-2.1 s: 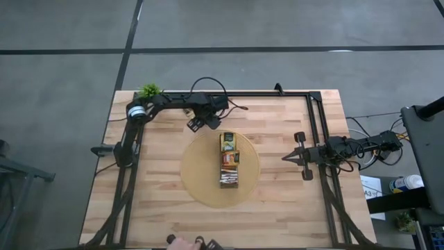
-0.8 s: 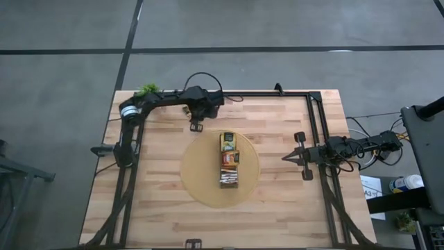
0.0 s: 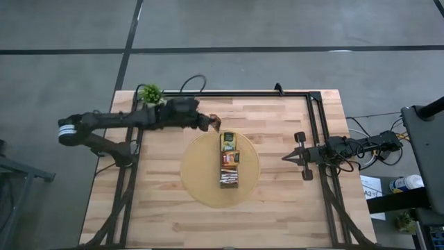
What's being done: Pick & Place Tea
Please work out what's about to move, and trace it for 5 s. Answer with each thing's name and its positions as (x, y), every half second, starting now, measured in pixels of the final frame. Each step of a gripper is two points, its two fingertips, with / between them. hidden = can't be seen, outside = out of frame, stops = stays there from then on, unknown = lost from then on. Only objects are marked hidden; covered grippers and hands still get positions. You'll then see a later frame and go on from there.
orange-brown tea bag: (215, 123) (221, 138) (225, 153) (226, 155) (227, 155) (230, 155) (229, 159) stops
robot's left gripper: (214, 117)/(214, 117) (220, 135)/(220, 135) (228, 153)/(229, 153) (228, 153)/(228, 152) (229, 151)/(230, 151) (230, 150)/(233, 149) (231, 156)/(235, 154) (220, 148)/(224, 148) (226, 150)/(226, 154) (232, 160)/(232, 160) (233, 157)/(233, 157)

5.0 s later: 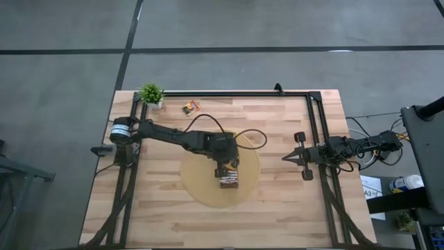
orange-brown tea bag: (228, 162) (228, 162) (228, 162) (230, 160) (226, 156) (225, 156) hidden (224, 151) stops
tea box with sachets: (229, 160) (229, 160) (229, 160) (230, 158) (226, 154) (226, 153) (228, 152) (225, 152) stops
round tan placemat: (220, 169) (220, 169) (220, 169) (222, 166) (217, 163) (218, 161) (220, 160) (218, 160) stops
robot's left gripper: (233, 157)/(233, 157) (228, 152)/(228, 152) (226, 154)/(226, 154) (232, 158)/(232, 158) (228, 143)/(228, 143) (222, 152)/(222, 152) (229, 156)/(229, 156) (224, 148)/(224, 148) (213, 130)/(213, 130) (212, 128)/(212, 130) (198, 113)/(199, 122)

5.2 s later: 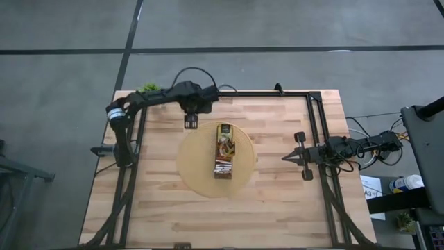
robot's left gripper: (193, 106)/(193, 115) (182, 101)/(185, 109) (182, 102)/(188, 105) (182, 104)/(188, 106) (184, 103)/(189, 105) (186, 107)/(188, 108) (195, 108)/(195, 108) (212, 105)/(212, 105) (219, 120)/(219, 120) (223, 138)/(223, 138) (227, 151)/(227, 151)

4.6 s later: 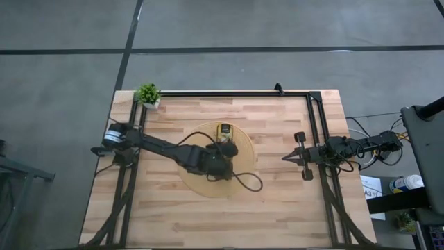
robot's left gripper: (223, 142)/(223, 142) (227, 153)/(227, 153) (226, 147)/(226, 147) (227, 148)/(227, 148) (231, 150)/(227, 150) (232, 139)/(225, 145) (223, 152)/(222, 154) (223, 153)/(223, 153) (223, 154)/(223, 154) (221, 149)/(221, 149) (222, 146)/(222, 146)

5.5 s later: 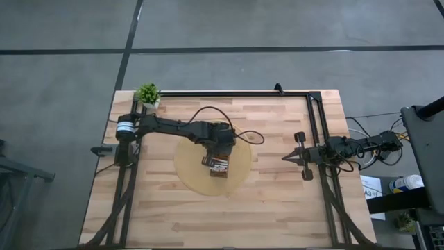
robot's left gripper: (221, 147)/(221, 147) (221, 137)/(221, 137) (230, 132)/(228, 136) (235, 132)/(234, 136) (228, 141)/(226, 145) (234, 141)/(232, 145) (231, 137)/(229, 141) (217, 133)/(215, 138) (218, 145)/(217, 149) (224, 139)/(223, 144) (219, 131)/(219, 136)

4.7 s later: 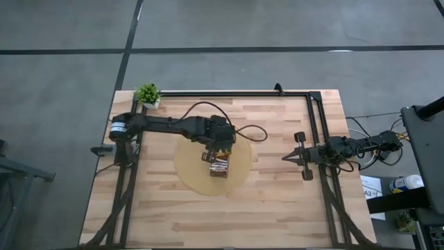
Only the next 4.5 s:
robot's left gripper: (221, 137)/(220, 142) (219, 129)/(219, 134) (204, 123)/(205, 127) (177, 117)/(178, 121) (166, 118)/(167, 121) (164, 119)/(165, 122) (174, 137)/(174, 141) stops

